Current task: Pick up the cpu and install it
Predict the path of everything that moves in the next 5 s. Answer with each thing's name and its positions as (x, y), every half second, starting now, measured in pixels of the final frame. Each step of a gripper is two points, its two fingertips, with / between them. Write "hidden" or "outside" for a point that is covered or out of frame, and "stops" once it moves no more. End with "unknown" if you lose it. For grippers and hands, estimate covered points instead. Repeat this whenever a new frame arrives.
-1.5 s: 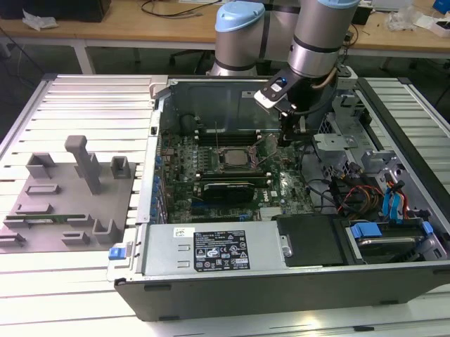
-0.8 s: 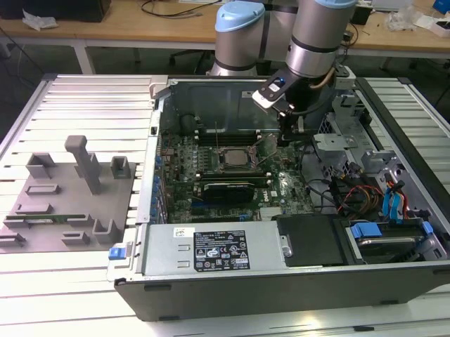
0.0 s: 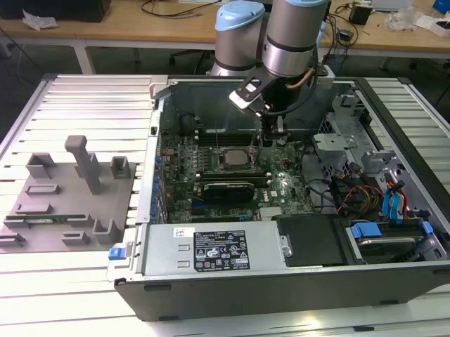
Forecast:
metal CPU socket cover: (255, 147) (246, 152) (237, 158) stops
gripper: (272, 146)/(272, 145) (260, 146)/(260, 146) (257, 146)/(257, 146) (256, 146)/(256, 146) (255, 146)/(255, 146) (252, 148)/(252, 148) (247, 149)/(247, 149) (242, 150)/(242, 150) stops

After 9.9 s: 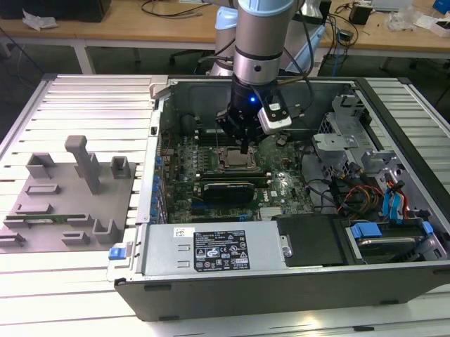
gripper: (244, 152)/(244, 152) (244, 153)/(244, 153) (245, 154)/(245, 154) (245, 155)/(245, 155) (239, 156)/(239, 156) (234, 157)/(234, 157) (230, 158)/(230, 158) (229, 159)/(229, 159) (230, 159)/(229, 159) (228, 159)/(227, 159) (226, 159)/(225, 159)

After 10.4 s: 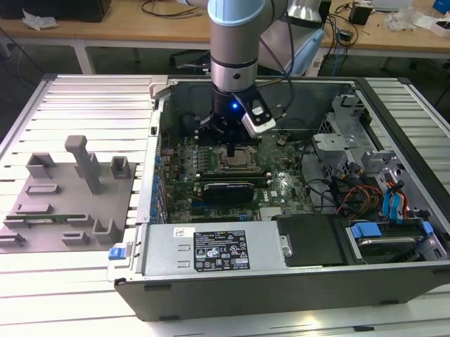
gripper: (232, 155)/(231, 155) (238, 155)/(237, 155) (238, 157)/(238, 157) (238, 156)/(238, 156) (239, 152)/(239, 152) (239, 152)/(239, 152) (239, 152)/(239, 152) (239, 151)/(239, 151) (239, 148)/(239, 148) (240, 144)/(240, 144) (240, 141)/(240, 141)

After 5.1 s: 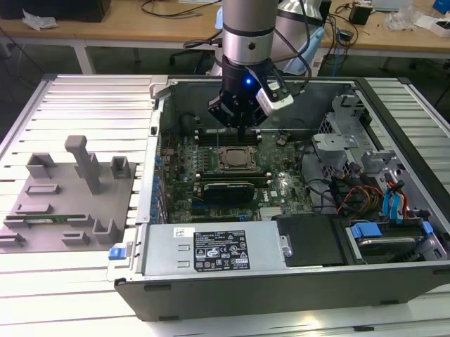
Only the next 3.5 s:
gripper: (240, 141)/(240, 141) (239, 141)/(239, 141) (239, 141)/(239, 141) (235, 141)/(235, 141) (227, 141)/(226, 141) (217, 140)/(216, 140) (213, 133)/(213, 133) (212, 128)/(212, 128)

